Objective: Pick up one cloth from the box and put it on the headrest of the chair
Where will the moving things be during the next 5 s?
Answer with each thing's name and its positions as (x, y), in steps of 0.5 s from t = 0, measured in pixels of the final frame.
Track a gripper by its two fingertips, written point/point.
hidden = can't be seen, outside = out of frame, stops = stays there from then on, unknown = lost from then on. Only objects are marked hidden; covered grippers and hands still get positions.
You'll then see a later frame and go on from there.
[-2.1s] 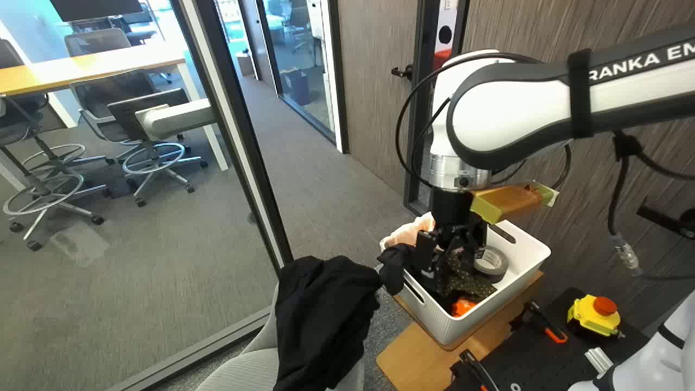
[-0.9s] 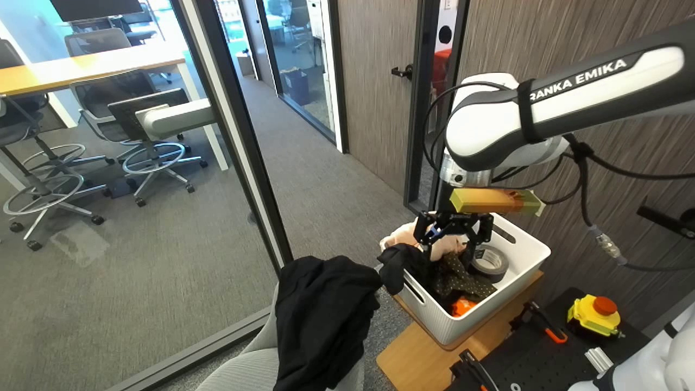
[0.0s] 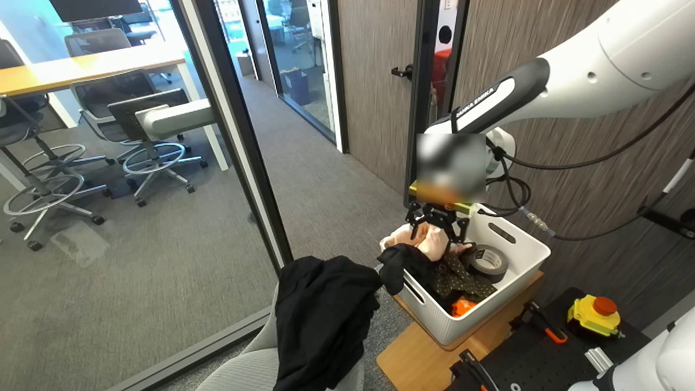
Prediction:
gripper: (446, 253)/(415, 240) (425, 254)/(403, 238) (420, 266)/(397, 250) (420, 273)/(397, 259) (422, 274)/(398, 260) (422, 275)/(398, 261) (421, 275)/(400, 264) (413, 274)/(407, 270) (411, 273)/(410, 272) (410, 271)/(408, 270) (405, 265)/(403, 264)

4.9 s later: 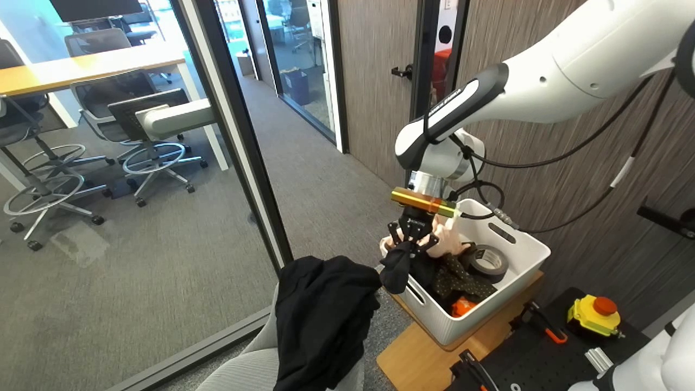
dark grey cloth: (406, 268) (402, 268) (386, 280) (366, 293) (357, 308) (347, 318) (343, 320) stops
gripper: (406, 266)/(404, 265) (396, 260)/(394, 260) (360, 271)/(358, 271) (343, 274)/(341, 274) (335, 294)/(333, 295) (320, 332)/(318, 334) (314, 329)/(312, 331) (318, 315)/(316, 316) (323, 313)/(316, 318) (334, 297)/(309, 316) (341, 270)/(310, 294)

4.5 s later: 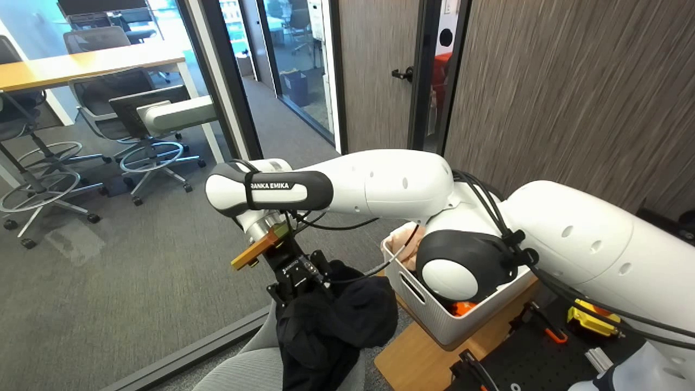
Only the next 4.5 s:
gripper: (333, 299)/(309, 317) (341, 272)/(309, 296) (354, 209)/(321, 234) (351, 159)/(314, 181) (351, 148)/(309, 170) (394, 165)/(350, 190) (440, 191)/(394, 216) (504, 237)/(451, 258) (601, 292)/(537, 309) (622, 275)/(571, 306)

